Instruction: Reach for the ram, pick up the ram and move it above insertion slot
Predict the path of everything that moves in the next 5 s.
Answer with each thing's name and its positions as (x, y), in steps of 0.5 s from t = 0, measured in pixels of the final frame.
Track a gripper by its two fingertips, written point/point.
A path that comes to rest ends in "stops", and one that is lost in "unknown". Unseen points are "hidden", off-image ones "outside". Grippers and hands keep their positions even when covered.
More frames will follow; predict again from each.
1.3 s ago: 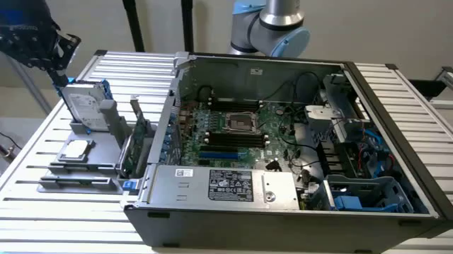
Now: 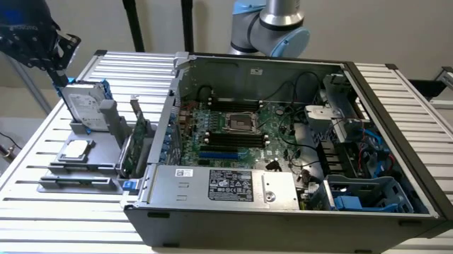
gripper: (63, 84)/(63, 84) (63, 84)/(63, 84) (60, 89)/(60, 89) (57, 96)/(56, 96) (54, 103)/(54, 103) (53, 109)/(53, 109) (53, 115)/(53, 115) (54, 120)/(53, 120) (55, 125)/(54, 125) (55, 130)/(55, 130) (56, 135)/(56, 135)

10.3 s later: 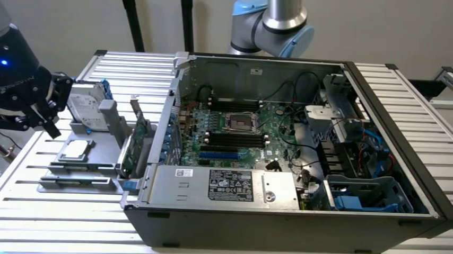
gripper: (55, 135)/(54, 135) (55, 135)/(54, 135) (55, 135)/(54, 136) (55, 136)/(54, 136) (55, 137)/(55, 137) (55, 138)/(55, 138) (56, 139)/(55, 139) (56, 139)/(55, 139) (57, 138)/(55, 141) (60, 134)/(52, 146) (62, 137)/(54, 149)

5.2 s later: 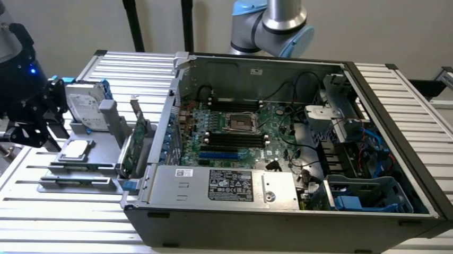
gripper: (63, 138)/(55, 150) (65, 141)/(57, 153) (67, 145)/(60, 156) (69, 148)/(62, 159) (71, 151)/(64, 162) (72, 154)/(64, 165) (72, 156)/(65, 168) (72, 159)/(65, 171) (73, 162)/(67, 173) (75, 164)/(68, 175) (76, 166)/(69, 177)

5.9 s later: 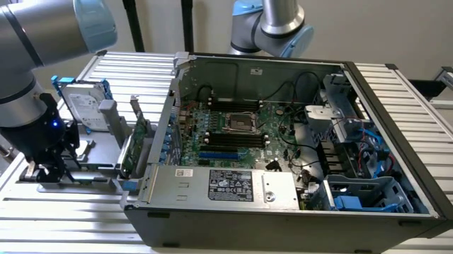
gripper: (75, 170)/(69, 182) (76, 172)/(70, 184) (77, 173)/(71, 185) (78, 175)/(71, 186) (78, 176)/(73, 187) (79, 176)/(73, 188) (80, 177)/(75, 188) (82, 176)/(76, 188) (82, 176)/(77, 187) stops

